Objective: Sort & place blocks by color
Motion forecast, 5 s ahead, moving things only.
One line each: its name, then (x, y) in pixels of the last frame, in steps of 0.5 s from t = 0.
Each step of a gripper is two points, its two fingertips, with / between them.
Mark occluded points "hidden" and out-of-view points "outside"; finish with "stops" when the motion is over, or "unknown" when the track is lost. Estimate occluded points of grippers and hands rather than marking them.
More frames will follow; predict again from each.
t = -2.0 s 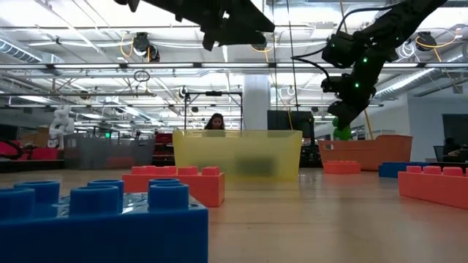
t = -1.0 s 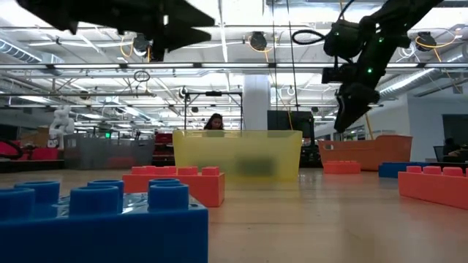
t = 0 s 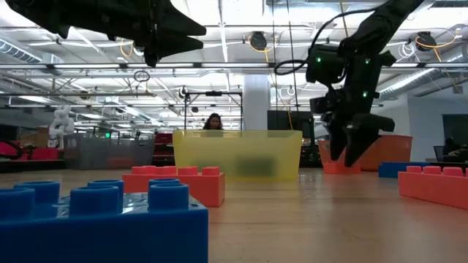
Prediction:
red block: (341, 167) (342, 167) (338, 162) (316, 131) (298, 99) (281, 66) (281, 62) (276, 49) (276, 48) (271, 58) (244, 66)
robot's left gripper: (203, 44)/(206, 32) (202, 48)/(205, 36) (201, 50)/(205, 38) (205, 38)/(208, 34) (233, 32)/(233, 43) (265, 37)/(262, 58) (268, 40)/(266, 57) (269, 44)/(265, 58) (269, 42)/(268, 49) (266, 46)/(266, 50) (246, 52)/(246, 57)
robot's right gripper: (346, 165)/(334, 158) (352, 172)/(338, 164) (352, 177)/(346, 174) (314, 125)/(310, 123) (282, 86)/(279, 87) (279, 62)/(274, 69) (285, 60)/(279, 69) (277, 45)/(270, 56) (278, 49)/(271, 60) (272, 54)/(265, 68) (262, 51)/(255, 70)

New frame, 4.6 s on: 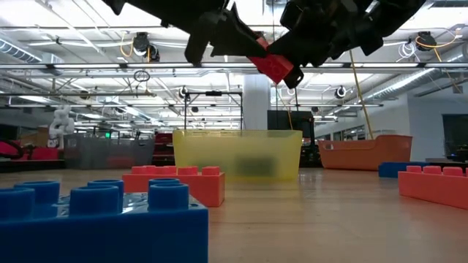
red block: (270, 60) (238, 67) (206, 75) (172, 92) (134, 124) (97, 156) (89, 162) stops
robot's left gripper: (264, 47)/(265, 51) (238, 56)/(239, 60) (198, 62)/(200, 65) (157, 94)/(160, 96) (118, 113)/(122, 115) (111, 113)/(124, 120) (149, 104)/(163, 101) (214, 42)/(216, 24) outside (210, 13)/outside (212, 57)/(217, 51)
robot's right gripper: (266, 52)/(259, 69) (262, 53)/(255, 72) (268, 51)/(261, 70) (273, 62)/(265, 78) (282, 84)/(275, 98) (282, 83)/(275, 97) (273, 68)/(269, 86) (292, 55)/(286, 75) (363, 66)/(351, 81) (403, 111)/(397, 119) (405, 151)/(409, 148)

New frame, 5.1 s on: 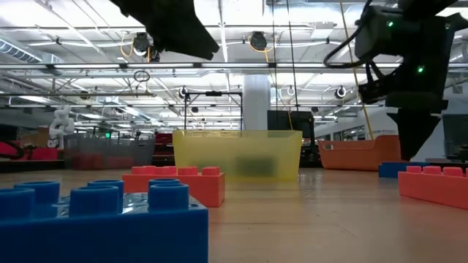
blue block: (408, 170) (409, 170) (409, 171) (401, 166) (361, 142) (322, 120) (288, 111) (269, 128) (250, 167) stops
robot's right gripper: (405, 155)/(409, 151) (407, 157)/(413, 157) (411, 165)/(418, 164) (413, 178)/(412, 174) (364, 151)/(363, 152) (319, 118)/(317, 120) (279, 103)/(277, 106) (273, 121)/(272, 123) (265, 101)/(263, 109) (278, 94)/(274, 104) (336, 82)/(324, 93)

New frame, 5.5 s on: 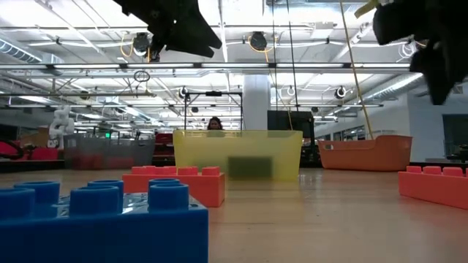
green block: hidden hidden hidden hidden hidden hidden hidden (363, 119) (346, 113) (353, 113) (370, 126)
robot's left gripper: (213, 54)/(220, 47) (215, 54)/(222, 49) (215, 60)/(221, 57) (216, 56)/(223, 54) (215, 54)/(222, 51) (215, 54)/(221, 51) (215, 55)/(221, 51) (220, 44)/(226, 40) stops
robot's right gripper: (453, 80)/(437, 100) outside outside outside outside outside outside (391, 133)/(393, 136) (337, 114)/(341, 114) (353, 118)/(358, 116) (365, 128)/(371, 125)

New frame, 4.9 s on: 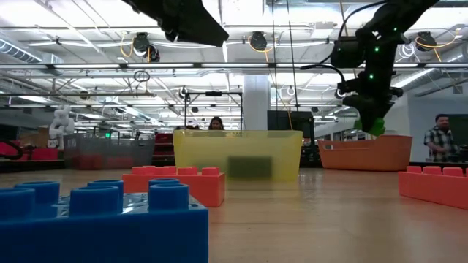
robot's left gripper: (223, 43)/(227, 39) (222, 46)/(226, 41) (218, 52)/(222, 48) (217, 55)/(221, 50) (219, 44)/(224, 35) (211, 10)/outside (151, 57)/(146, 37) (13, 118)/(30, 109) outside outside outside
robot's right gripper: (366, 128)/(371, 125) (359, 129)/(373, 123) (335, 115)/(345, 115) (337, 100)/(337, 106) (363, 86)/(351, 99) (364, 92)/(336, 104) (346, 86)/(322, 95) (317, 104)/(310, 103) (294, 107)/(293, 103) (294, 112)/(294, 108) (295, 112)/(295, 111)

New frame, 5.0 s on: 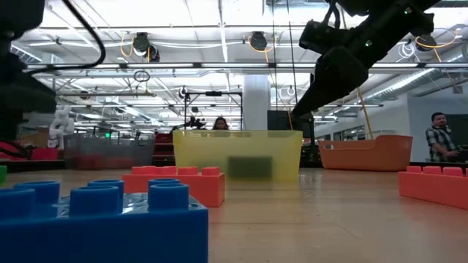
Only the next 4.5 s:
green block: (0, 175) (55, 132) (110, 90) (158, 73) (205, 64) (246, 53) (249, 49) (251, 48) (252, 58) (269, 78)
robot's left gripper: outside outside (90, 125)/(94, 120) (209, 36)/(215, 28) (238, 77)/(245, 74) (251, 64)/(257, 59) (257, 53)/(263, 46) (258, 52)/(266, 43) (253, 59)/(262, 50) (237, 57)/(247, 55)
robot's right gripper: (295, 112)/(295, 111) (286, 106)/(288, 106) (262, 59)/(264, 60) (256, 30)/(255, 42) (248, 26)/(248, 42) (251, 37)/(250, 51) (251, 39)/(251, 54) (255, 47)/(255, 52) (256, 54)/(256, 57) (272, 73)/(275, 72)

